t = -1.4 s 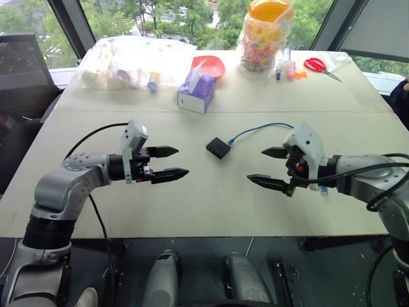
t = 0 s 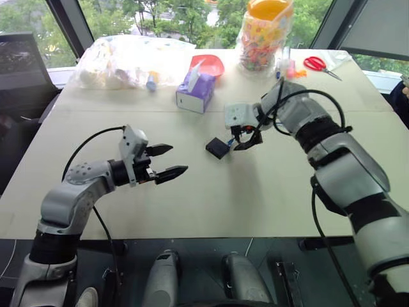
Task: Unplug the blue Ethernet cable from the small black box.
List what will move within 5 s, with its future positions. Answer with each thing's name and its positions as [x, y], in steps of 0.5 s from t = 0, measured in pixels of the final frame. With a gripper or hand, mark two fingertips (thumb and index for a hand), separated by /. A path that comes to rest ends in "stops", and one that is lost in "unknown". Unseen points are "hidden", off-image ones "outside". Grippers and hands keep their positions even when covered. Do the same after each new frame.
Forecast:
small black box: [218, 148] [211, 148] [203, 150] [196, 158] [200, 133] [200, 116] [203, 118] [202, 123] [195, 130] stops
blue Ethernet cable: [285, 145] [278, 144] [271, 145] [269, 150] [274, 154] [275, 146] [277, 146] [277, 150] [276, 156] stops
left gripper: [173, 147]/[189, 167] [167, 146]/[185, 165] [161, 146]/[181, 164] [165, 138]/[184, 157] [180, 127]/[195, 141] [191, 118]/[202, 127] [201, 119]/[208, 126] [203, 124]/[207, 130] [194, 130]/[196, 136] [190, 130]/[192, 136] [190, 129]/[192, 135]
right gripper: [234, 133]/[233, 150] [224, 139]/[230, 155] [218, 145]/[220, 153] [217, 153]/[218, 156] [221, 135]/[221, 139] [223, 119]/[223, 122] [226, 120]/[226, 124] [225, 121]/[222, 133] [219, 125]/[212, 150] [211, 130]/[204, 147] [207, 132]/[203, 143]
human hand: [406, 82]/[403, 90] [399, 77]/[389, 88] [393, 73]/[377, 86] [403, 77]/[388, 88] [405, 82]/[392, 91] [405, 82]/[392, 90] [406, 84]/[393, 91] stops

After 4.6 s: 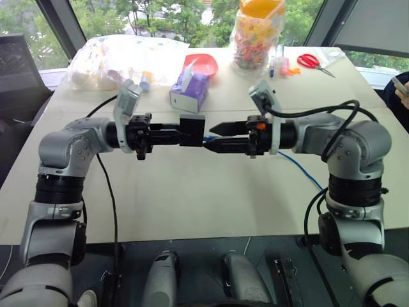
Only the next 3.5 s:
small black box: [192, 130] [192, 130] [193, 130] [193, 130] [192, 130] [181, 124] [191, 124] [204, 124]
blue Ethernet cable: [275, 158] [275, 158] [275, 159] [276, 160] [277, 161] [291, 163] [296, 154] [292, 154]
left gripper: [189, 130]/[191, 136] [190, 129]/[192, 135] [190, 129]/[192, 135] [190, 129]/[192, 135] [190, 129]/[192, 135] [179, 124]/[182, 130] [190, 124]/[194, 129] [202, 125]/[206, 129]
right gripper: [209, 130]/[203, 145] [206, 132]/[203, 142] [208, 134]/[204, 142] [209, 135]/[205, 143] [209, 135]/[205, 142] [225, 134]/[223, 139] [236, 121]/[234, 125] [242, 121]/[236, 130]
human hand: [407, 84]/[396, 91] [407, 84]/[396, 91] [406, 85]/[395, 92] [406, 85]/[395, 93] [406, 86]/[395, 93] [406, 86]/[394, 93] [407, 90]/[399, 95] [408, 91]/[403, 96]

